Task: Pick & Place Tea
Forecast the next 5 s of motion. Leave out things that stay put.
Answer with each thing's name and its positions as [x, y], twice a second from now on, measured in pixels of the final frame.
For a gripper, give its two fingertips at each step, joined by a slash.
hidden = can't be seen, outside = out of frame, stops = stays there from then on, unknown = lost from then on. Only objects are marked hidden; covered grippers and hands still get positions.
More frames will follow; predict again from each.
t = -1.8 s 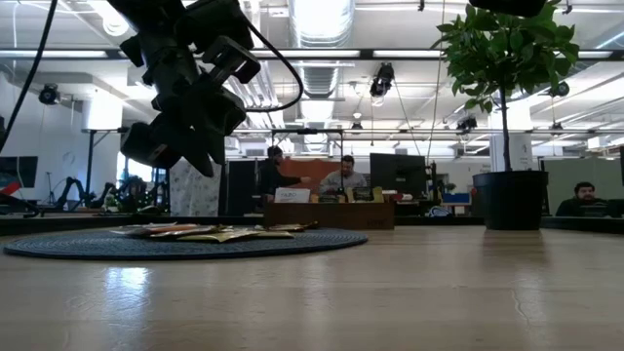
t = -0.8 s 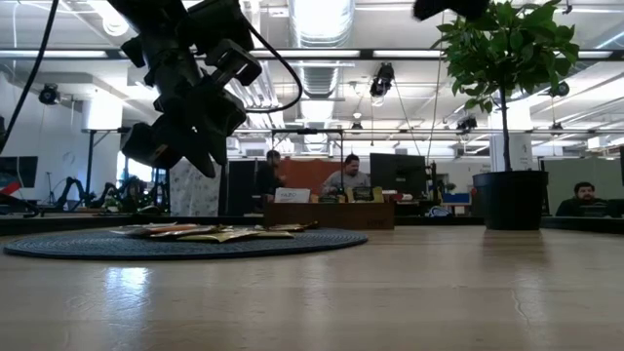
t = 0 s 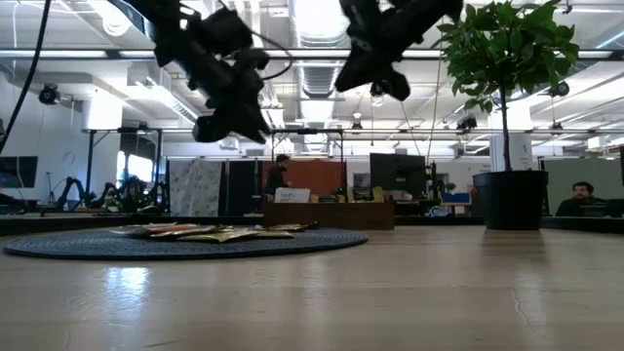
orange and white tea packet: [168, 228] [168, 228] [168, 228] [168, 228] [168, 228] [179, 227] [191, 226] [202, 225] [204, 223] [207, 207] [219, 177]
tan and red tea packet: [198, 229] [198, 229] [198, 229] [198, 229] [198, 229] [210, 229] [223, 229] [236, 229] [242, 229] [254, 229] [265, 229]
round dark placemat: [186, 243] [186, 243] [186, 243] [186, 243] [186, 243] [205, 241] [223, 240] [237, 240] [244, 239] [254, 239] [264, 239]
pile of yellow tea packets: [232, 234] [232, 234] [232, 234] [232, 234] [232, 234] [247, 234] [262, 233] [275, 233] [280, 232] [289, 232] [297, 232]
robot's left gripper: [264, 140]/[269, 133] [203, 173]/[208, 169] [163, 177]/[168, 176] [100, 207]/[103, 204] [136, 217]/[143, 213] [120, 246]/[129, 242] [134, 252]/[143, 248] [161, 244]/[170, 239] [171, 244]/[180, 238] [193, 234]/[201, 228] [210, 164]/[216, 153]
robot's right gripper: [336, 87]/[337, 89] [307, 115]/[315, 124] [311, 120]/[322, 133] [320, 127]/[330, 139] [313, 131]/[323, 143] [289, 109]/[298, 125] [249, 155]/[260, 177] [228, 195]/[242, 213] [207, 199]/[222, 217] [206, 203]/[216, 214] [215, 164]/[215, 165]

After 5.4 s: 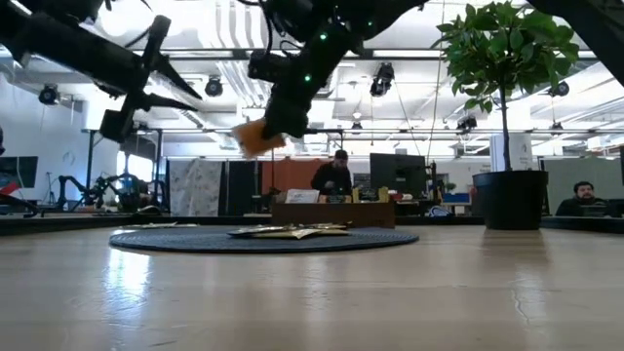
orange and white tea packet: [258, 137] [263, 62] [260, 48] [268, 46] [267, 42] [266, 41] [267, 48] [265, 57] [259, 88] [265, 96] [290, 94]
robot's left gripper: [198, 109]/[202, 99] [224, 85]/[224, 76] [244, 49]/[243, 40] [247, 64]/[247, 55] [256, 59]/[256, 50] [270, 52]/[270, 43] [268, 54]/[268, 53] [268, 58]/[268, 58] [253, 92]/[253, 92] [258, 99]/[258, 99] [287, 91]/[287, 91]
robot's right gripper: [264, 137]/[264, 137] [267, 64]/[267, 64] [265, 48]/[265, 48] [275, 44]/[275, 43] [273, 42]/[273, 41] [274, 43]/[274, 43] [277, 47]/[276, 47] [280, 61]/[279, 53] [306, 69]/[309, 71] [298, 64]/[300, 77] [290, 62]/[291, 72]

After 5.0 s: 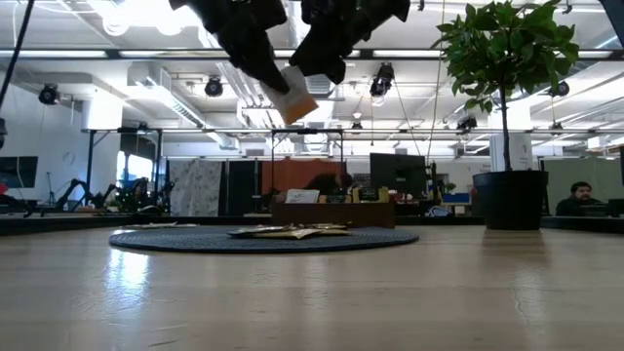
orange and white tea packet: [290, 95] [292, 94] [292, 94] [290, 92] [288, 95] [284, 117] [288, 156] [297, 181] [296, 191] [293, 198] [291, 201]
robot's left gripper: [286, 92]/[286, 92] [289, 85]/[289, 85] [285, 79]/[285, 79] [272, 87]/[274, 85] [276, 84]/[276, 84] [268, 105]/[268, 105] [278, 152]/[278, 152] [286, 170]/[286, 170] [280, 180]/[280, 180] [282, 186]/[282, 186] [279, 191]/[279, 191]
robot's right gripper: [290, 62]/[291, 72] [291, 70]/[291, 73] [292, 74]/[292, 74] [289, 72]/[289, 72] [288, 73]/[288, 73] [300, 82]/[306, 87] [322, 54]/[331, 64] [331, 59]/[339, 68] [334, 62]/[341, 69] [336, 65]/[342, 71] [339, 74]/[346, 80]

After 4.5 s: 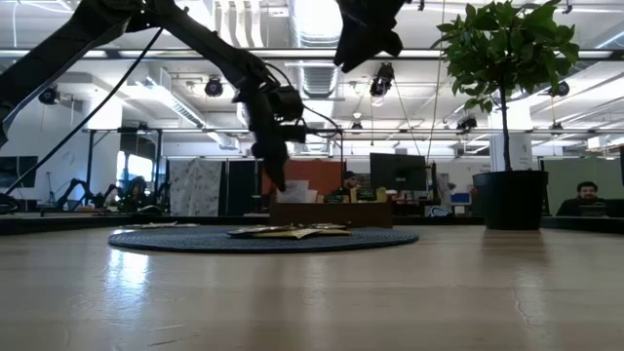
tan and red tea packet: [265, 229] [265, 229] [265, 229] [265, 229] [265, 229] [265, 229] [265, 229] [270, 226] [274, 226] [277, 228] [279, 228]
round dark placemat: [264, 239] [264, 239] [264, 239] [264, 239] [264, 239] [264, 239] [264, 239] [266, 239] [271, 240] [276, 240] [279, 241]
pile of yellow tea packets: [297, 232] [297, 232] [297, 232] [297, 232] [297, 232] [297, 232] [297, 232] [301, 232] [307, 232] [315, 232] [319, 233]
robot's left gripper: [281, 188]/[281, 188] [279, 191]/[279, 191] [277, 192]/[277, 192] [274, 160]/[277, 162] [215, 173]/[219, 173] [232, 183]/[232, 178] [249, 220]/[250, 219] [248, 233]/[249, 232] [250, 234]/[252, 231] [255, 232]/[257, 228] [246, 239]/[249, 236]
robot's right gripper: [336, 66]/[343, 72] [339, 75]/[346, 81] [339, 76]/[345, 81] [338, 75]/[343, 80] [337, 79]/[343, 83] [330, 96]/[336, 102] [320, 123]/[329, 132] [306, 161]/[317, 172] [296, 214]/[309, 223] [283, 217]/[294, 226] [287, 197]/[297, 205]

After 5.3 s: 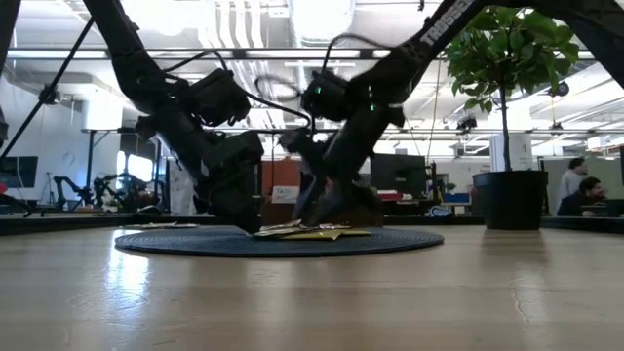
tan and red tea packet: [279, 226] [277, 225] [274, 213] [269, 170] [273, 154] [267, 125] [266, 123] [264, 122] [273, 125] [284, 128] [295, 131]
robot's left gripper: [251, 237]/[254, 234] [253, 237]/[256, 232] [267, 203]/[270, 197] [249, 144]/[253, 137] [242, 148]/[245, 139] [259, 137]/[261, 127] [267, 114]/[268, 110] [263, 123]/[263, 123] [265, 129]/[265, 129] [281, 124]/[281, 124] [294, 132]/[294, 131]
robot's right gripper: [294, 218]/[306, 226] [275, 212]/[285, 221] [282, 212]/[282, 212] [279, 158]/[279, 158] [280, 145]/[280, 145] [276, 115]/[276, 115] [278, 110]/[278, 110] [285, 118]/[286, 118] [287, 101]/[293, 110] [291, 98]/[294, 108] [300, 107]/[303, 114]

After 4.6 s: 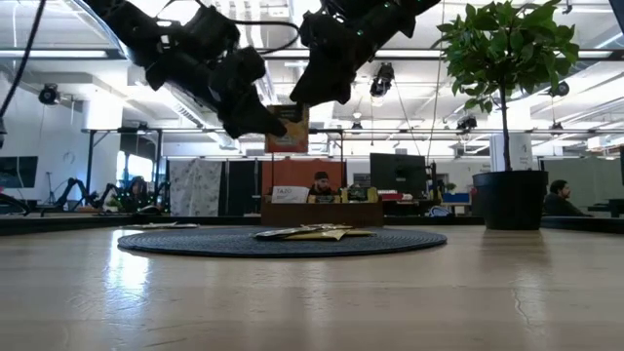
tan and red tea packet: [287, 129] [297, 131] [307, 134] [318, 137] [323, 164] [323, 188] [325, 201] stops
robot's left gripper: [284, 132]/[284, 131] [295, 133]/[295, 133] [299, 127]/[299, 125] [274, 145]/[278, 142] [265, 125]/[269, 120] [259, 133]/[263, 127] [259, 133]/[263, 127] [253, 139]/[258, 134] [275, 161]/[279, 155] [308, 204]/[311, 201] [288, 213]/[293, 211]
robot's right gripper: [292, 99]/[295, 108] [302, 110]/[304, 115] [303, 114]/[303, 114] [318, 127]/[318, 127] [318, 155]/[318, 155] [317, 181]/[317, 181] [322, 193]/[322, 193] [320, 185]/[324, 184] [337, 167]/[346, 173] [353, 199]/[365, 205] [339, 213]/[349, 219]

